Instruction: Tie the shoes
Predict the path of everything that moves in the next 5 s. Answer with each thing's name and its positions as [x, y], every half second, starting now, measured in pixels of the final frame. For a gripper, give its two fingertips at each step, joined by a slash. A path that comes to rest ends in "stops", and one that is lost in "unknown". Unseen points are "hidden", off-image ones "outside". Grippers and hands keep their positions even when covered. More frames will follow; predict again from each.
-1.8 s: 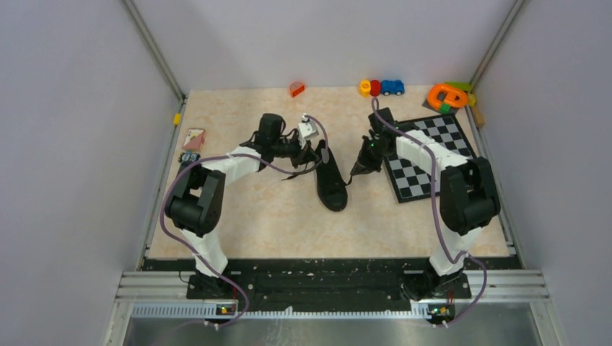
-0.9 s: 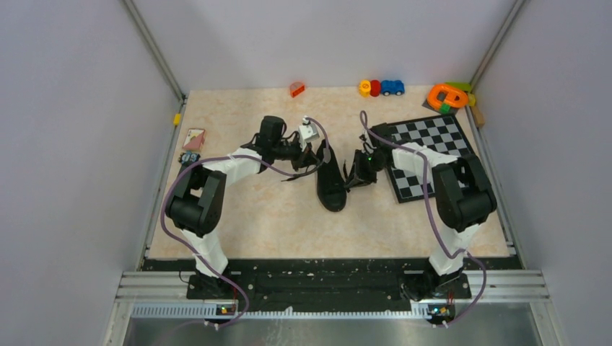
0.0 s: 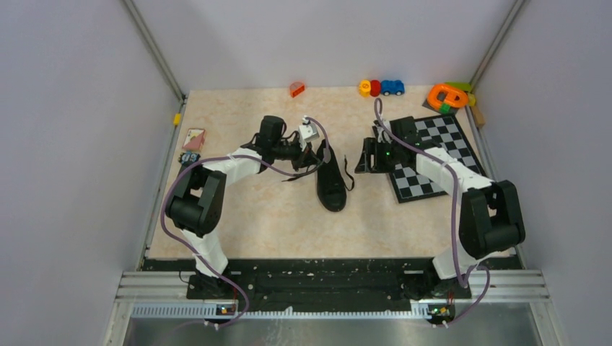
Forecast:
robot's right gripper: [356, 171]/[369, 172] [349, 182]/[364, 181] [343, 186]/[353, 187] [341, 185]/[350, 187] [340, 185]/[345, 188] [347, 186]/[347, 186] [347, 184]/[349, 187] [348, 184]/[353, 187] [345, 186]/[348, 188] [345, 185]/[345, 185] [340, 151]/[340, 151]

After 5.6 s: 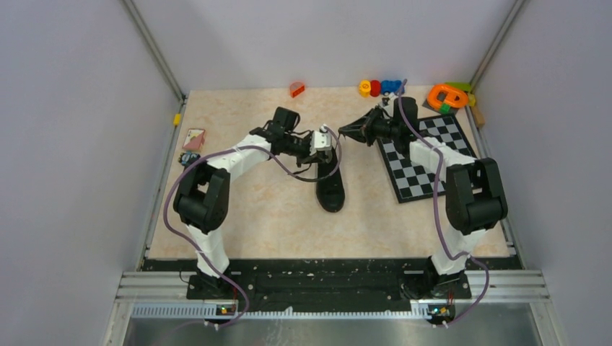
robot's right gripper: [339, 131]/[339, 131] [334, 139]/[334, 139] [329, 140]/[329, 140] [328, 134]/[328, 134] [326, 143]/[327, 143] [323, 132]/[323, 132] [320, 134]/[322, 136] [323, 129]/[330, 137] [325, 141]/[331, 144] [318, 151]/[324, 153] [319, 156]/[326, 156]

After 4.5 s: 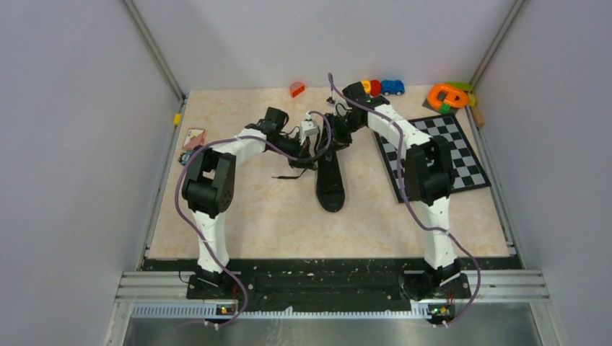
robot's left gripper: [315, 167]/[315, 167] [315, 166]/[315, 166] [314, 166]/[314, 166] [314, 170]/[314, 170] [315, 167]/[315, 167] [314, 166]/[314, 166] [315, 161]/[315, 161] [325, 151]/[325, 151] stops

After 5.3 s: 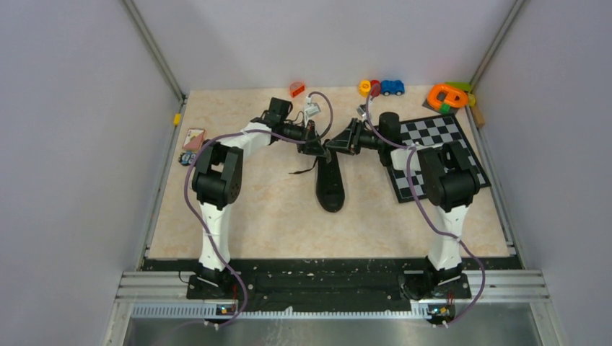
robot's left gripper: [327, 154]/[327, 154] [330, 154]/[330, 154] [330, 154]/[330, 155] [324, 157]/[326, 161] [325, 153]/[326, 157] [319, 156]/[321, 166] [320, 154]/[321, 164] [324, 152]/[324, 154] stops

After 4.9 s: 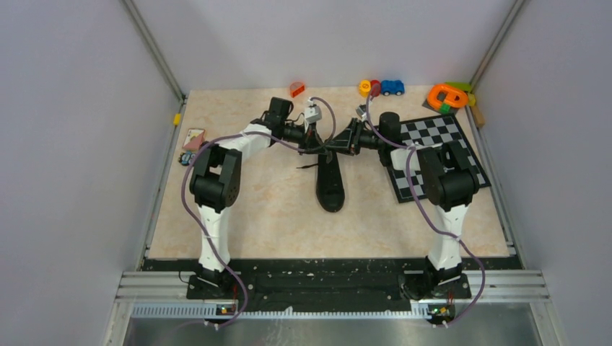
robot's left gripper: [328, 152]/[328, 152] [329, 153]/[329, 153] [328, 152]/[329, 153] [311, 150]/[315, 164] [285, 122]/[295, 119] [291, 132]/[304, 127] [314, 153]/[322, 146] [320, 147]/[325, 141] [322, 149]/[327, 143] stops

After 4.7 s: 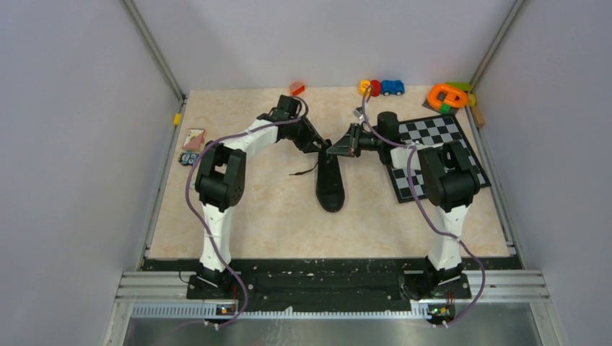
robot's left gripper: [322, 149]/[326, 144] [321, 147]/[321, 147] [315, 147]/[315, 147] [322, 154]/[322, 154] [327, 156]/[327, 156] [327, 162]/[327, 162] [327, 163]/[327, 163] [329, 164]/[329, 164] [327, 164]/[327, 164] [311, 171]/[319, 166] [300, 152]/[308, 146]

